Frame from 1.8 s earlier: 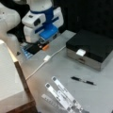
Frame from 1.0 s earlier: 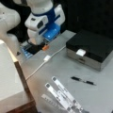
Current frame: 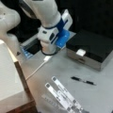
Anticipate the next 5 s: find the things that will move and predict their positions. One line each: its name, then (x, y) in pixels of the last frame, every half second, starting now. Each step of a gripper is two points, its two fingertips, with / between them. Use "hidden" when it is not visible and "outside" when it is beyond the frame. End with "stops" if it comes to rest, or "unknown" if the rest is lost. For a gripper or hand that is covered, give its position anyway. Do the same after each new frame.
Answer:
gripper: (58, 48)/(66, 36) (64, 52)/(71, 39) (68, 55)/(75, 42) (72, 59)/(79, 45) (77, 61)/(83, 48) (80, 59)/(85, 46) (79, 59)/(85, 46) (79, 58)/(84, 46) (78, 58)/(82, 45) stops

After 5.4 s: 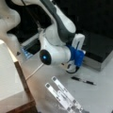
black jewelry box lid: (93, 42) (93, 42) (93, 42) (93, 42) (93, 40) (94, 36) (95, 33) (97, 30) (98, 28) (99, 26) (100, 25)
gripper: (79, 57)/(83, 45) (81, 53)/(83, 49) (82, 52)/(83, 50) (83, 51)/(83, 50) (83, 46)/(83, 45) (84, 40)/(84, 39) (86, 36)/(86, 35) (88, 30)/(88, 29) (91, 23)/(91, 22) (93, 20)/(94, 18) (95, 16)/(96, 14)

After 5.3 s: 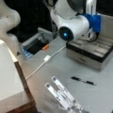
black jewelry box lid: (101, 24) (101, 23) (102, 23) (102, 22) (103, 22) (104, 21) stops
gripper: (95, 16)/(96, 14) (96, 13)/(96, 11) (97, 11)/(97, 9) (96, 13)/(97, 5) (98, 15)/(99, 1) (98, 15)/(99, 0) (98, 15)/(99, 1) (92, 21)/(94, 7) (81, 24)/(84, 10) (68, 28)/(71, 13) (58, 32)/(63, 19)

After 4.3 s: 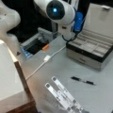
gripper: (72, 25)/(75, 10) (61, 31)/(66, 18) (53, 32)/(61, 21) (46, 34)/(54, 25) (42, 35)/(50, 27) (40, 38)/(48, 30) (38, 40)/(46, 33) (38, 40)/(44, 35) (40, 38)/(41, 37) (42, 39)/(42, 39) (44, 43)/(44, 43)

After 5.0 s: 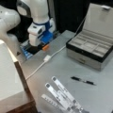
gripper: (44, 43)/(44, 43) (46, 47)/(46, 47) (47, 51)/(47, 51) (47, 56)/(47, 56) (48, 58)/(48, 58) (49, 57)/(49, 57) (48, 54)/(48, 54) (48, 51)/(48, 51) (49, 53)/(49, 53) (50, 55)/(50, 55) (51, 56)/(51, 56)

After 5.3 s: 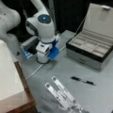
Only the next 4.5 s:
gripper: (51, 57)/(51, 57) (50, 56)/(50, 56) (47, 50)/(47, 50) (40, 44)/(40, 44) (38, 45)/(42, 41) (39, 48)/(47, 41) (42, 47)/(50, 39) (43, 45)/(53, 37) (49, 47)/(59, 39) unknown

